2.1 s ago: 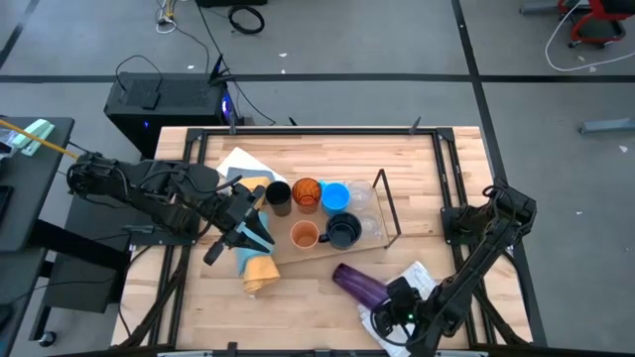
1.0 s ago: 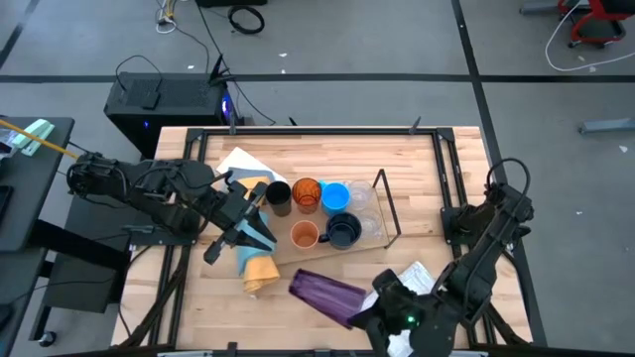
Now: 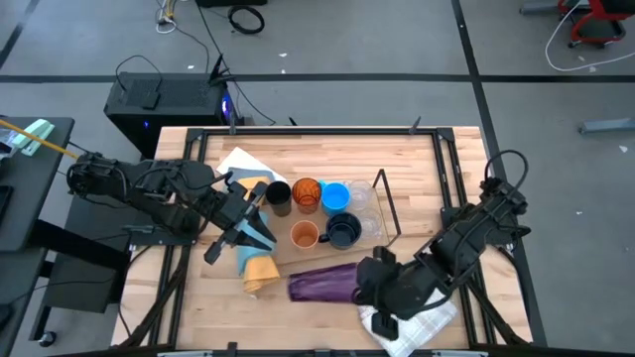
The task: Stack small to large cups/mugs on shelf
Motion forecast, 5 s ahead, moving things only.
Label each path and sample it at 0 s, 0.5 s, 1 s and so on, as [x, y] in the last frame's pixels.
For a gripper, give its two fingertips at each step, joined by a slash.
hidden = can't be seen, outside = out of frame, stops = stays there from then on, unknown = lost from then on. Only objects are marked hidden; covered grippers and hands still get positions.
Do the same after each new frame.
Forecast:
purple translucent tumbler: [325, 285] [346, 267] [335, 287] [335, 275] [337, 272] [346, 272] [354, 273] stops
robot's left gripper: [276, 243]/[272, 250] [280, 235]/[277, 242] [284, 228]/[280, 235] [280, 230]/[277, 237] [278, 234]/[274, 241] stops
robot's right gripper: [354, 304]/[354, 304] [379, 277]/[379, 277] [364, 287]/[364, 287] [365, 283]/[365, 283] [364, 275]/[364, 275] [361, 273]/[361, 273] [378, 272]/[378, 272] [375, 274]/[375, 274] [374, 273]/[374, 273] [384, 276]/[382, 275] [380, 278]/[376, 275]

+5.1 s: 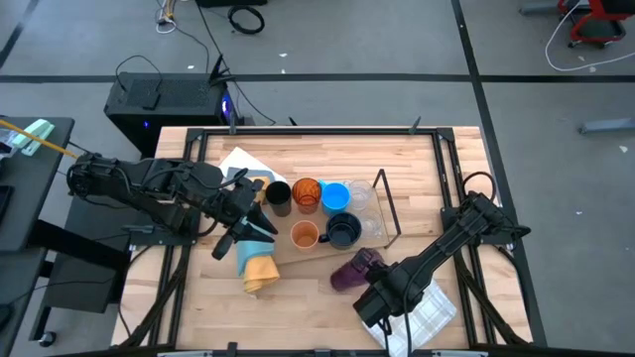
robot's left gripper: [278, 234]/[274, 241] [278, 233]/[274, 241] [278, 233]/[274, 241] [279, 235]/[275, 243] [284, 225]/[280, 232] [293, 193]/[291, 201] [298, 144]/[297, 152] [312, 122]/[312, 129] [316, 112]/[317, 119] stops
robot's right gripper: [379, 279]/[375, 275] [381, 282]/[378, 278] [400, 320]/[403, 316] [378, 284]/[380, 283] [469, 243]/[467, 241] [483, 175]/[482, 174] [487, 152]/[486, 151] [450, 180]/[450, 180] [445, 229]/[444, 228] [423, 243]/[423, 243] [408, 252]/[408, 251]

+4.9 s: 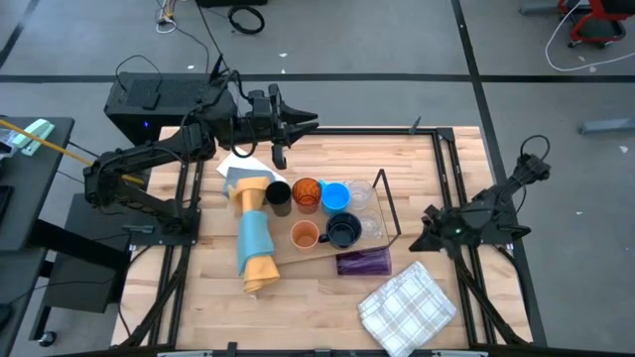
purple translucent tumbler: [363, 262] [363, 262] [363, 262] [363, 262] [363, 262] [363, 262] [366, 265] [371, 273] [366, 267] [345, 236] [325, 205]
robot's left gripper: [318, 115]/[319, 123] [318, 116]/[319, 124] [318, 116]/[319, 124] [318, 116]/[319, 124] [318, 118]/[319, 125] [318, 118]/[319, 125] [318, 120]/[319, 127] [318, 122]/[319, 129] [318, 120]/[319, 128] [319, 123]/[319, 130] [297, 127]/[296, 135]
robot's right gripper: [409, 249]/[409, 249] [401, 255]/[401, 255] [400, 268]/[400, 268] [394, 263]/[395, 261] [388, 259]/[390, 256] [382, 264]/[385, 261] [378, 266]/[380, 264] [389, 287]/[389, 287] [392, 279]/[392, 279] [380, 223]/[380, 223] [353, 205]/[353, 205]

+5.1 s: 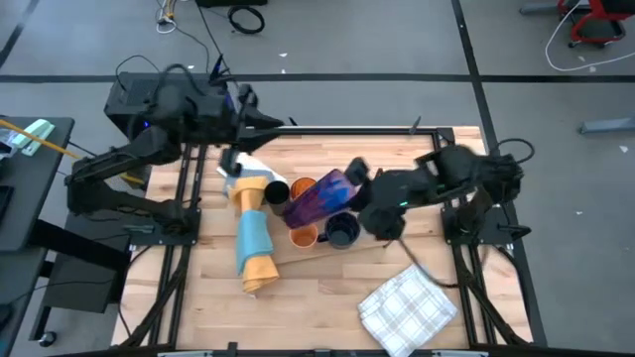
purple translucent tumbler: [320, 199] [288, 211] [284, 217] [284, 225] [283, 223] stops
robot's left gripper: [286, 124]/[284, 132] [260, 137]/[258, 146] [260, 145]/[257, 153] [260, 150]/[258, 159] [260, 186]/[258, 190] [276, 161]/[271, 162] [282, 147]/[276, 145] [275, 169]/[276, 168] [264, 174]/[267, 175] [282, 190]/[288, 194] [285, 187]/[291, 191]
robot's right gripper: [347, 207]/[347, 206] [310, 214]/[310, 214] [305, 219]/[305, 219] stops

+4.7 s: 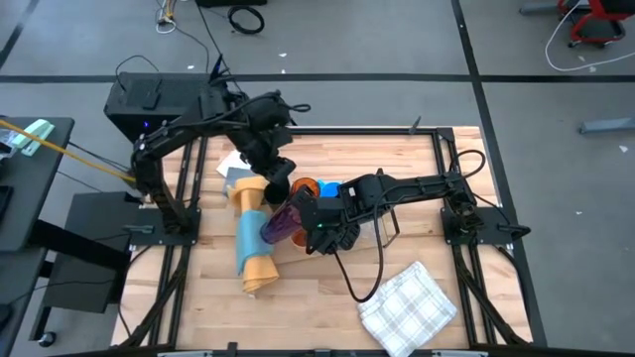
robot's left gripper: [282, 184]/[289, 188] [286, 192]/[292, 197] [291, 195]/[296, 200] [290, 200]/[295, 204] [290, 202]/[293, 206] [292, 204]/[292, 205] [289, 207]/[292, 210] [287, 210]/[293, 215] stops

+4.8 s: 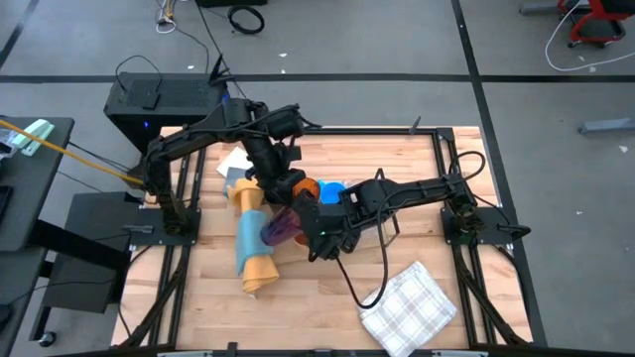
purple translucent tumbler: [285, 225] [282, 229] [282, 238] [295, 257] [319, 281] [331, 285] [332, 284] [332, 289] [336, 292] [336, 287] [336, 284]
robot's left gripper: [286, 209]/[293, 212] [281, 212]/[288, 214] [280, 225]/[284, 228] [276, 241]/[280, 245] [273, 264]/[278, 269] [319, 263]/[325, 267] [319, 253]/[322, 255] [315, 266]/[318, 269] stops
robot's right gripper: [308, 218]/[308, 217] [302, 220]/[301, 220] [304, 229]/[304, 229] [308, 252]/[308, 251] [343, 293]/[343, 293] [349, 282]/[349, 282] [349, 282]/[348, 282] [351, 289]/[350, 289] [352, 294]/[352, 294] [352, 289]/[352, 289] [354, 287]/[352, 287]

